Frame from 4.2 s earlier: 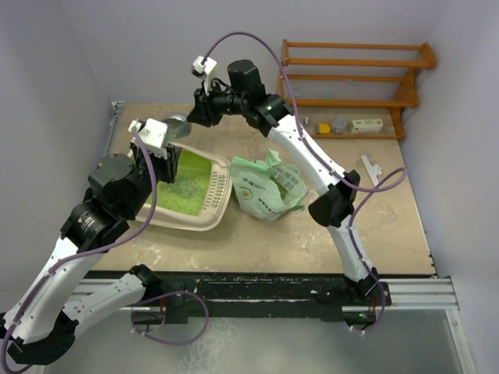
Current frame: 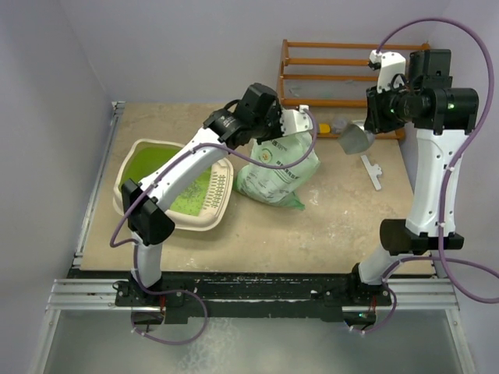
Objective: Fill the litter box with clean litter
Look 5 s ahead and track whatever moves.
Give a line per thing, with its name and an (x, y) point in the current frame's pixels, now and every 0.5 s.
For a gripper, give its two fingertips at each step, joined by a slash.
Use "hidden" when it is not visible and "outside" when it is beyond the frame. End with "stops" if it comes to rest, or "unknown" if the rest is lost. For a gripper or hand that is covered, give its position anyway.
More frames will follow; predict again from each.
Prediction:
metal scoop: (359, 136) (341, 136) (323, 137) (314, 144) (307, 152) hidden hidden hidden hidden hidden hidden
robot's left gripper: (274, 126)/(274, 128) (255, 131)/(256, 133) (248, 127)/(248, 129) (249, 143)/(249, 145) (250, 136)/(251, 138) (255, 126)/(255, 127) (275, 112)/(275, 113) (257, 111)/(258, 112) (246, 130)/(247, 131) (256, 129)/(257, 130) (256, 133)/(257, 134)
robot's right gripper: (367, 125)/(374, 123) (353, 117)/(358, 115) (338, 122)/(343, 121) (329, 133)/(333, 131) (311, 147)/(315, 144) (308, 137)/(313, 135) (320, 126)/(325, 123) (320, 122)/(325, 119) (308, 126)/(313, 124) (300, 126)/(304, 125) (297, 130)/(301, 129)

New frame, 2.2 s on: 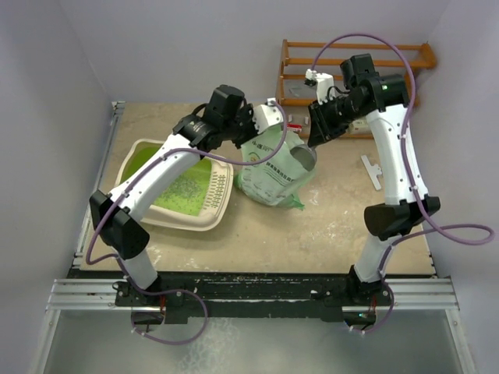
robot's left gripper: (253, 130)/(254, 132) (260, 120)/(261, 121) (275, 110)/(275, 111) (248, 121)/(249, 122) (249, 131)/(250, 132) stops
robot's right gripper: (309, 144)/(313, 142) (312, 132)/(317, 130) (322, 124)/(327, 121) (316, 122)/(321, 120) (305, 127)/(310, 125) (299, 129)/(303, 128) (296, 131)/(300, 130) (284, 143)/(288, 141) (272, 134)/(277, 132) (274, 143)/(278, 140) (287, 159)/(292, 157)

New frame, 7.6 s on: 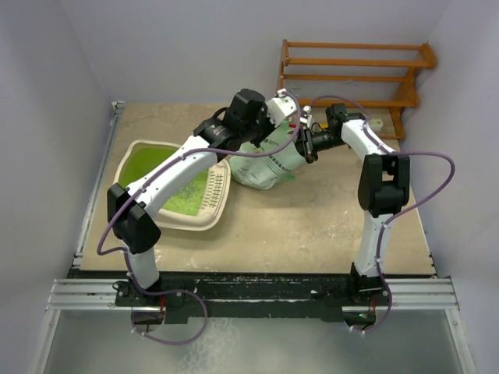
metal scoop: hidden hidden (289, 147) (292, 147) (294, 147) (299, 144) (305, 145) (304, 151) (299, 153) (296, 156) (293, 159)
robot's left gripper: (266, 128)/(267, 129) (265, 127)/(266, 128) (262, 128)/(263, 129) (260, 129)/(261, 130) (258, 131)/(259, 132) (256, 114)/(264, 124) (254, 110)/(268, 126) (255, 107)/(270, 124) (254, 109)/(269, 127) (252, 111)/(267, 130) (251, 113)/(266, 131)
robot's right gripper: (283, 164)/(284, 165) (285, 162)/(286, 164) (287, 162)/(288, 164) (292, 160)/(294, 162) (301, 151)/(303, 152) (310, 149)/(313, 150) (320, 155)/(324, 154) (320, 151)/(324, 150) (306, 157)/(309, 156) (303, 161)/(306, 160) (303, 159)/(313, 152)

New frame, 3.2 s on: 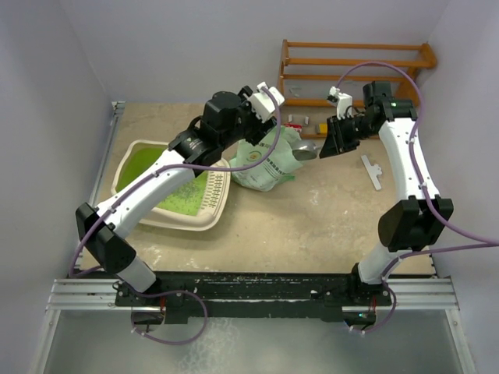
metal scoop: (307, 150) (302, 152) (298, 154) (295, 157) (294, 159) stops
robot's left gripper: (254, 107)/(268, 124) (255, 108)/(270, 126) (254, 109)/(269, 128) (252, 111)/(267, 130) (251, 113)/(266, 131) (248, 116)/(264, 134) (245, 119)/(260, 136) (243, 119)/(258, 137) (242, 119)/(258, 136) (229, 116)/(248, 133) (230, 121)/(248, 138)
robot's right gripper: (321, 155)/(324, 154) (317, 151)/(321, 150) (302, 157)/(305, 156) (303, 165)/(306, 163) (303, 157)/(312, 149) (310, 154)/(320, 144) (319, 146)/(330, 138) (308, 159)/(316, 157) (319, 132)/(332, 129) (357, 90)/(371, 84) (353, 134)/(368, 126)

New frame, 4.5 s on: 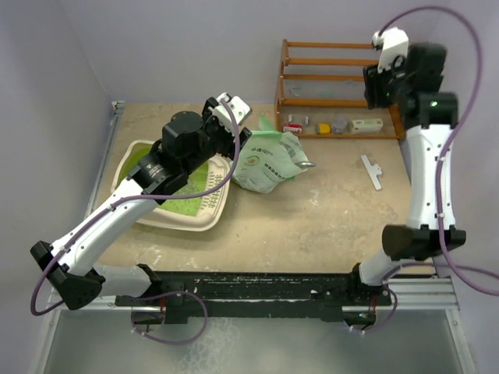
robot's left gripper: (229, 116)/(248, 133) (229, 120)/(248, 137) (227, 127)/(245, 143) (227, 129)/(245, 145) (227, 130)/(245, 146) (226, 132)/(244, 147) (226, 133)/(244, 148) (226, 135)/(244, 150) (226, 135)/(244, 150) (226, 135)/(244, 151) (224, 140)/(241, 155)
robot's right gripper: (365, 93)/(381, 86) (361, 129)/(377, 121) (318, 154)/(326, 156) (313, 160)/(319, 163) (308, 154)/(313, 157) (309, 158)/(316, 161) (304, 163)/(309, 165) (305, 166)/(312, 169) (303, 167)/(307, 169) (299, 155)/(302, 157) (288, 159)/(293, 161)

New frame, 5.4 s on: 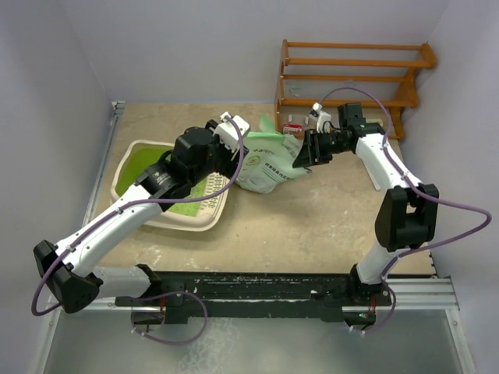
metal scoop: (290, 164) (290, 164) (290, 164) (290, 164) (290, 164) (291, 163) (290, 162) (290, 161) (291, 158) (294, 149) (306, 148)
robot's left gripper: (223, 141)/(241, 156) (228, 138)/(245, 154) (231, 139)/(248, 155) (231, 138)/(248, 154) (233, 138)/(249, 154) (232, 138)/(249, 154) (232, 138)/(249, 154) (236, 141)/(253, 156) (237, 141)/(253, 156) (248, 134)/(264, 152) (266, 133)/(279, 155)
robot's right gripper: (294, 165)/(301, 165) (296, 164)/(303, 162) (298, 162)/(305, 161) (307, 166)/(313, 162) (297, 177)/(303, 171) (298, 156)/(304, 150) (298, 165)/(303, 159) (300, 175)/(304, 167) (299, 171)/(299, 170) (311, 149)/(311, 148) (328, 153)/(329, 152)

